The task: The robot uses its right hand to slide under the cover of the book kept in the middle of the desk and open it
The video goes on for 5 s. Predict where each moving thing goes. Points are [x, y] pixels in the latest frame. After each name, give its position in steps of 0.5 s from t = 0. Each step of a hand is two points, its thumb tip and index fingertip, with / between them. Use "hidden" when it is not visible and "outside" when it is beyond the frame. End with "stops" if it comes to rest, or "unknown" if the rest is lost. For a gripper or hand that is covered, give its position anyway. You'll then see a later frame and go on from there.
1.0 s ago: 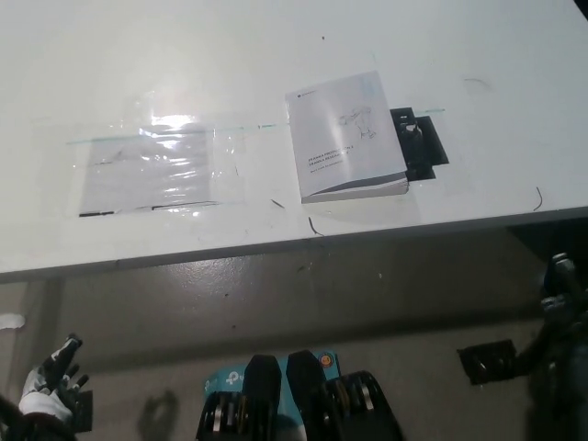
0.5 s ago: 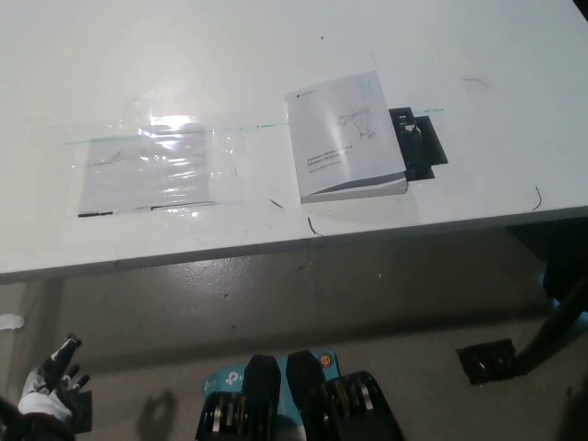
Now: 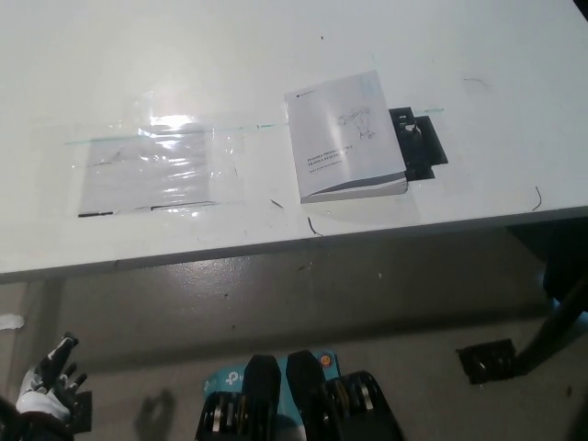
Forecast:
white paperback manual: [343, 139] [343, 139] [343, 139] [343, 139] [343, 139] [342, 138] [340, 137] [338, 132] [336, 132] [318, 135] [301, 140]
left robot hand: [73, 338]/[85, 376] [70, 337]/[87, 372] [69, 342]/[83, 380] [69, 345]/[82, 385] [72, 348]/[85, 387] [71, 346]/[84, 385] [73, 346]/[84, 385] [71, 349]/[82, 388] [72, 349]/[81, 390] [72, 352]/[75, 387] [68, 352]/[72, 390]
right robot hand: outside outside [530, 95]/[560, 95] [484, 105]/[513, 103] [431, 121]/[460, 123] [410, 134]/[440, 136] [390, 118]/[422, 116] [344, 125]/[378, 115] [299, 148]/[335, 120] [266, 168]/[290, 121] [239, 200]/[239, 141]

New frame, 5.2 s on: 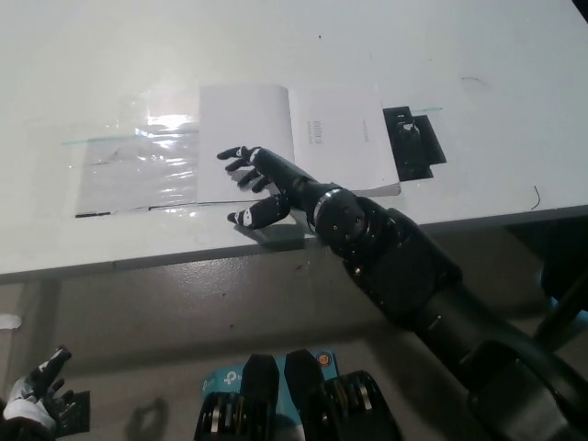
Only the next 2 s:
white paperback manual: [297, 142] [298, 140] [305, 131] stops
left robot hand: [66, 351]/[72, 393] [66, 358]/[63, 390] [67, 368]/[64, 398] [74, 380]/[76, 405] [71, 387]/[79, 406]
right robot hand: [229, 218]/[218, 156] [230, 209]/[220, 137] [290, 118]/[313, 46] [433, 64]/[491, 5] outside

